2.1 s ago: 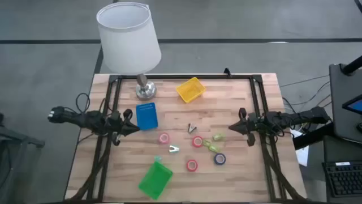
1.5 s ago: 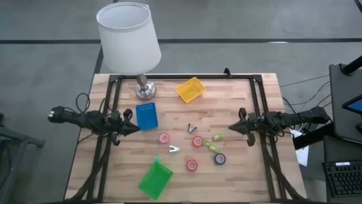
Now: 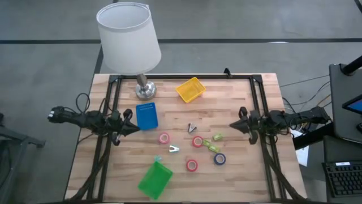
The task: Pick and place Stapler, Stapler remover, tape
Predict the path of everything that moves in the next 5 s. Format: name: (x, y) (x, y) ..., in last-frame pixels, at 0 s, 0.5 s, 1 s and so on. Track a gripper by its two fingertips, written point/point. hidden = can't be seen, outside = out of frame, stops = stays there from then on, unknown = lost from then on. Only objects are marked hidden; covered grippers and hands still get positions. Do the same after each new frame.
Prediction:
robot's left gripper: (141, 130)/(141, 131) (117, 87)/(117, 88) (119, 87)/(119, 86) (126, 95)/(125, 95) (141, 113)/(141, 112) (147, 115)/(147, 114) stops
robot's right gripper: (229, 125)/(229, 125) (230, 110)/(230, 110) (225, 136)/(226, 135) (224, 148)/(227, 145) (220, 159)/(223, 155) (221, 154)/(223, 150) (223, 154)/(226, 150) (223, 152)/(223, 152) (208, 130)/(209, 129) (201, 91)/(202, 91) (198, 86)/(199, 85)

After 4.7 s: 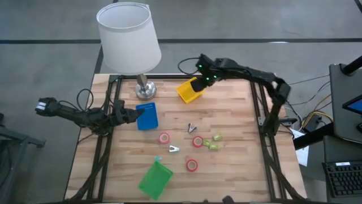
robot's right gripper: (200, 87)/(201, 86) (195, 84)/(196, 84) (197, 89)/(198, 88) (198, 88)/(201, 86) (196, 85)/(199, 82) (191, 105)/(193, 101) (192, 133)/(194, 128) (199, 138)/(200, 134) (200, 141)/(201, 136) (198, 140)/(199, 137) (198, 138)/(198, 137)

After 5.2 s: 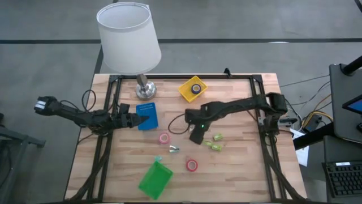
robot's right gripper: (197, 133)/(197, 132) (200, 101)/(201, 100) (197, 84)/(198, 83) (196, 86)/(197, 85) (199, 85)/(200, 84) (198, 85)/(199, 85) (198, 86)/(201, 84) (198, 83)/(202, 80) (193, 104)/(195, 100) (193, 139)/(195, 135) (192, 160)/(193, 155)

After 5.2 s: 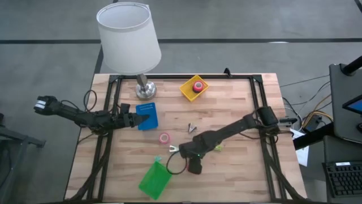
red tape roll: (192, 165) hidden (188, 138) hidden hidden hidden hidden hidden (190, 91) stops
robot's left gripper: (150, 117)/(150, 117) (150, 117)/(150, 117) (151, 118)/(150, 118) (151, 118)/(150, 118) (151, 118)/(150, 118) (151, 118)/(150, 117) (151, 118)/(150, 118) (151, 118)/(150, 118) (151, 118)/(150, 118) (153, 122)/(153, 123) (154, 123)/(154, 124)
robot's right gripper: (191, 162)/(192, 157) (193, 165)/(194, 159) (191, 152)/(191, 151) (189, 110)/(189, 109) (193, 82)/(194, 81) (193, 88)/(194, 88) (194, 90)/(194, 89) (192, 90)/(194, 88) (192, 91)/(196, 86) (187, 85)/(192, 79) (191, 88)/(194, 85)

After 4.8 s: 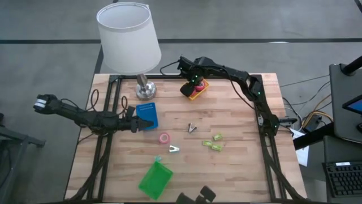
pink tape roll: (164, 138) (164, 138) (164, 138) (164, 138) (164, 138) (164, 138) hidden hidden (166, 111) (162, 97) (162, 92)
robot's left gripper: (154, 123)/(154, 123) (154, 123)/(154, 124) (154, 123)/(154, 124) (154, 130)/(155, 132) (159, 137)/(159, 142) (163, 140)/(162, 145) (163, 140)/(163, 144) (164, 140)/(164, 142) (168, 119)/(169, 121) (162, 95)/(162, 96) (162, 90)/(161, 91)
robot's right gripper: (190, 90)/(193, 86) (193, 90)/(194, 88) (193, 92)/(193, 91) (189, 89)/(189, 89) (188, 86)/(188, 86) (192, 88)/(192, 88) (194, 93)/(194, 93) (195, 94)/(195, 94) (197, 83)/(197, 83) (184, 91)/(185, 87) (171, 102)/(175, 87)

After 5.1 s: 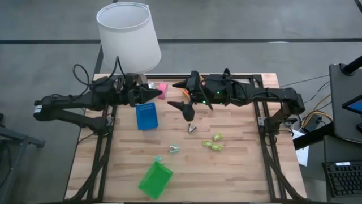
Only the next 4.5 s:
pink tape roll: (162, 91) (165, 92) (168, 92) (168, 91) (173, 86) (185, 71) (187, 71) hidden (192, 88) (192, 88)
robot's left gripper: (162, 90)/(162, 91) (164, 90)/(163, 90) (167, 92)/(166, 92) (167, 91)/(166, 91) (164, 87)/(161, 88) (164, 91)/(160, 93) (164, 95)/(160, 97) stops
robot's right gripper: (168, 101)/(173, 86) (164, 100)/(169, 83) (164, 100)/(168, 84) (164, 98)/(168, 87) (169, 92)/(173, 81) (182, 75)/(188, 69) (183, 77)/(190, 74) (185, 86)/(191, 84) (187, 90)/(194, 88) (187, 91)/(194, 88)

